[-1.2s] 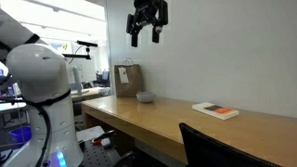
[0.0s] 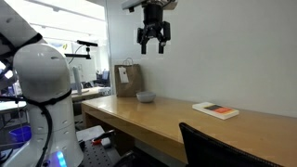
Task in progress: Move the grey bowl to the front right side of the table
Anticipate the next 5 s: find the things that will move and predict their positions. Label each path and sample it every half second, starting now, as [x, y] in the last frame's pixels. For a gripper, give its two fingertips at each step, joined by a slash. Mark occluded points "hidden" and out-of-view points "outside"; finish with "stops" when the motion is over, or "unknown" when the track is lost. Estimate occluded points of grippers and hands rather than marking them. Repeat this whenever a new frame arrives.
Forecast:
grey bowl: [146, 97] [146, 97] [146, 97] [146, 97] [146, 97] [147, 97] [149, 97] [151, 97] [158, 95] [162, 98] [155, 103]
gripper: [161, 54]/[145, 55] [161, 75]/[149, 73] [157, 93]/[148, 89] [152, 95]/[146, 90] [153, 99]/[146, 93] [156, 101]/[150, 96] [155, 99]/[153, 97] [159, 99]/[159, 99] [169, 94]/[168, 94] [174, 97]/[174, 97] [167, 103]/[167, 102]

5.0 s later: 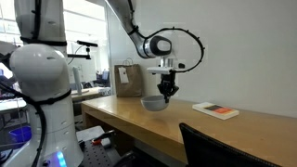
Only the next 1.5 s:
grey bowl: [155, 103] [151, 107] [152, 110] [152, 110]
gripper: [167, 103]/[167, 102] [163, 107]/[162, 107] [168, 108]/[162, 107] [163, 95]/[150, 92]

